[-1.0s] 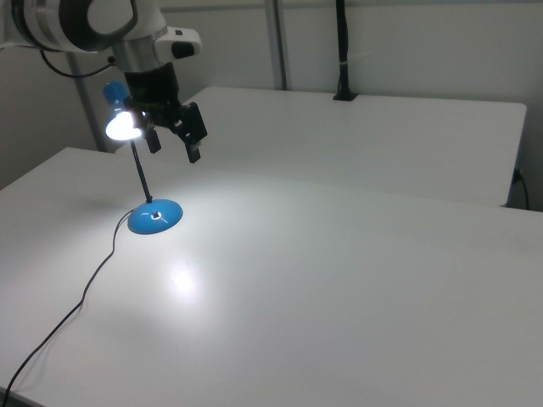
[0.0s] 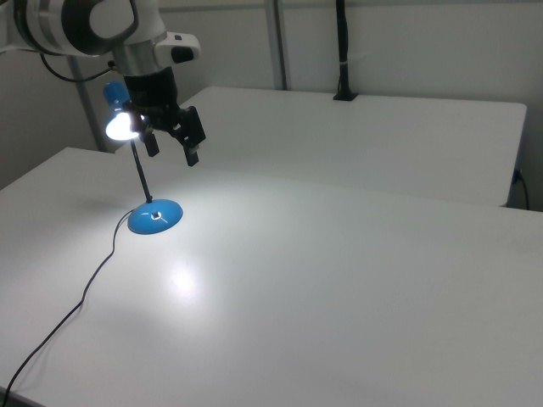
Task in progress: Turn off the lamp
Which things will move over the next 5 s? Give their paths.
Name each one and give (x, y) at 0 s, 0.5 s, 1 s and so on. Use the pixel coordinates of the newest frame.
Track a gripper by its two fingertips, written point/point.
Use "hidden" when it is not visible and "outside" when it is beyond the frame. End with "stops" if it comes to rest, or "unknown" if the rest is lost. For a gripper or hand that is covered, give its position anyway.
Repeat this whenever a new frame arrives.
gripper: (194, 163)/(158, 155) (197, 167)/(156, 164) (192, 183)/(150, 183) (173, 193)/(160, 193) (161, 202)/(160, 202) (158, 212)/(158, 212) (157, 215)/(157, 215) stops

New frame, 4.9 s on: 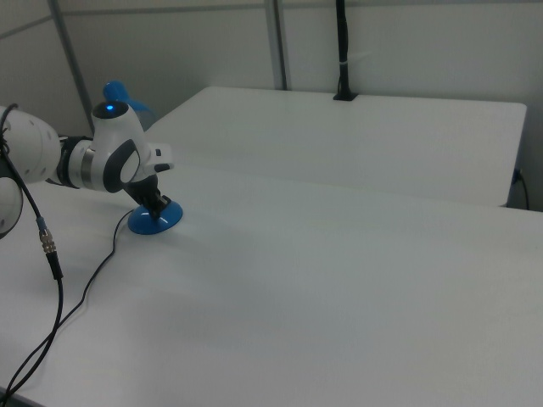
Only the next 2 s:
gripper: (157, 216)/(156, 216) (155, 230)/(155, 230) (147, 230)/(146, 230) (164, 196)/(138, 188) (186, 165)/(150, 155)

